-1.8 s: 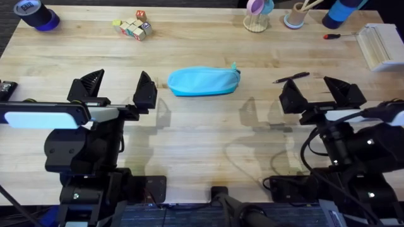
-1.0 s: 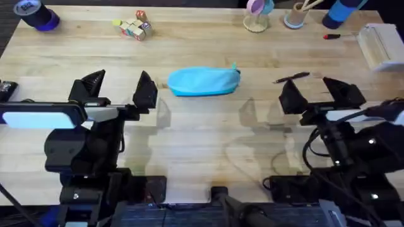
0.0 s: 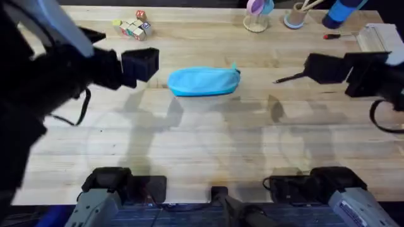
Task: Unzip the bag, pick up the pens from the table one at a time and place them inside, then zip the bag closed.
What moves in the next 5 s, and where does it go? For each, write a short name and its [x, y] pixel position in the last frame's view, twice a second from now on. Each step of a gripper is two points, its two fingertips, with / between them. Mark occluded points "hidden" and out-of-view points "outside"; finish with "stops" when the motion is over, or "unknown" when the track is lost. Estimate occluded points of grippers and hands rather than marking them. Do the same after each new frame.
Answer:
robot's left gripper: [106, 35]/[149, 46] [131, 35]/[166, 47] [155, 50]/[176, 82] [159, 48]/[172, 86] [159, 55]/[171, 88] [165, 56]/[175, 84] [173, 60]/[180, 81] [178, 73]/[178, 73] stops
robot's right gripper: [310, 57]/[350, 56] [306, 54]/[344, 52] [306, 54]/[344, 52] [304, 58]/[342, 57] [304, 58]/[342, 57] [304, 59]/[342, 57] [304, 58]/[342, 57] [304, 58]/[342, 57] [268, 47]/[299, 48] [240, 47]/[269, 50] [236, 42]/[264, 47]

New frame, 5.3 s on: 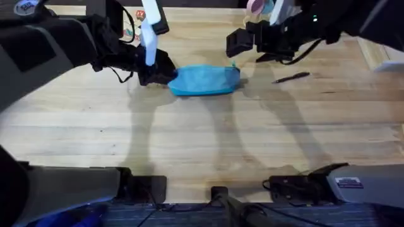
robot's left gripper: [178, 73]/[178, 73] [178, 73]/[178, 73] [178, 73]/[178, 73] [178, 73]/[178, 73] [178, 73]/[178, 73] [178, 73]/[178, 73] [178, 73]/[178, 73] [177, 73]/[177, 73] [178, 73]/[178, 73] [178, 73]/[178, 73] [171, 62]/[179, 87]
robot's right gripper: [230, 52]/[256, 57] [218, 54]/[240, 63] [225, 61]/[226, 62] [226, 62]/[226, 62] [228, 52]/[228, 52] [211, 54]/[211, 54] [180, 52]/[180, 52] [160, 55]/[160, 55] [163, 63]/[184, 64] [200, 54]/[227, 49] [203, 58]/[229, 49]

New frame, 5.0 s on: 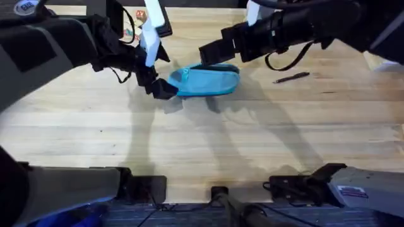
robot's left gripper: [171, 62]/[179, 87] [160, 50]/[171, 84] [158, 61]/[169, 95] stops
robot's right gripper: [203, 58]/[229, 49] [207, 46]/[235, 32] [217, 49]/[238, 30] [222, 47]/[222, 47] [218, 65]/[218, 65] [215, 68]/[215, 68] [212, 72]/[212, 71] [212, 86]/[214, 59] [214, 85]/[219, 58] [226, 69]/[236, 35] [270, 33]/[299, 15]

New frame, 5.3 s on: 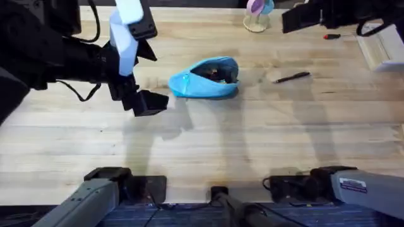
black pen: [292, 78] [292, 78] [292, 78] [292, 78] [292, 78] [292, 78] [292, 78] [292, 77] [290, 65] [287, 45] [261, 40]
robot's right gripper: [286, 26]/[321, 19] [312, 34]/[353, 41] [313, 34]/[350, 49] [308, 51]/[335, 70] [298, 59]/[320, 77] [289, 63]/[310, 81] [287, 68]/[302, 82] [295, 75]/[295, 75] [294, 76]/[294, 76] [296, 42]/[296, 42] [260, 28]/[260, 28]

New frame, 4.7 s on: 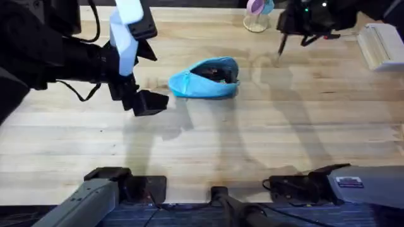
black pen: [285, 37] [244, 42] [230, 62] [213, 75] [211, 79] [211, 79] [211, 79] [211, 79] [211, 79] hidden hidden
robot's left gripper: [158, 60]/[169, 95] [158, 60]/[169, 95] [158, 60]/[169, 95] [158, 60]/[169, 95] [158, 60]/[169, 95] [158, 60]/[169, 95] [151, 59]/[164, 92] [135, 58]/[151, 89] [151, 72]/[157, 96] stops
robot's right gripper: [288, 28]/[288, 28] [241, 38]/[241, 38] [226, 60]/[226, 60] [212, 75]/[212, 75] [201, 82]/[200, 75] [202, 93]/[197, 65] [197, 82]/[200, 51] [189, 67]/[208, 44] [166, 68]/[200, 68] [159, 67]/[196, 70] [159, 73]/[194, 78]

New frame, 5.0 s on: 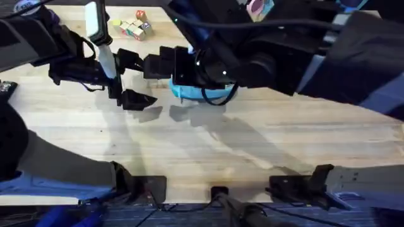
light blue zippered pencil bag: [205, 79] [205, 79] [205, 79] [205, 79] [205, 79] [205, 79] [205, 78] [202, 77] [199, 76] stops
robot's left gripper: [152, 73]/[158, 97] [152, 73]/[158, 97] [152, 73]/[158, 97] [152, 72]/[157, 96] [152, 72]/[157, 96] [152, 72]/[157, 96] [152, 72]/[157, 96] [152, 72]/[157, 96] [152, 72]/[157, 96] [154, 68]/[160, 93] [168, 66]/[172, 91]
robot's right gripper: [159, 73]/[194, 78] [158, 78]/[192, 82] [156, 79]/[188, 82] [157, 77]/[187, 80] [167, 72]/[182, 74] [173, 73]/[177, 74] [174, 73]/[176, 74] [174, 68]/[174, 68] [169, 67]/[169, 67] [168, 68]/[168, 68] [165, 65]/[165, 65]

